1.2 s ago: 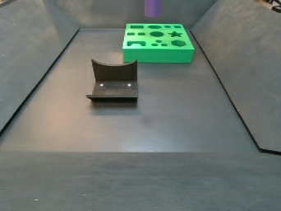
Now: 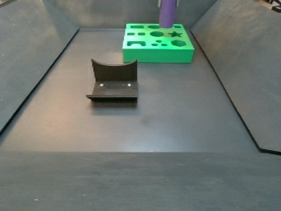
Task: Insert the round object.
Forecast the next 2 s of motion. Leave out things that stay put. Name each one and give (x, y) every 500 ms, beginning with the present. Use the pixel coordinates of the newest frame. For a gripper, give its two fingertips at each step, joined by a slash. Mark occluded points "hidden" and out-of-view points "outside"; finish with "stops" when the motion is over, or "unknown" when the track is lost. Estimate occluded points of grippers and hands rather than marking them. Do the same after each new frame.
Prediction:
purple cylinder: (168, 10) (164, 16) (160, 19) (161, 23) (162, 27)
robot gripper: (159, 7)/(177, 7) (156, 13)/(174, 13) (152, 16)/(170, 16) (153, 20)/(171, 20) (155, 24)/(171, 24)

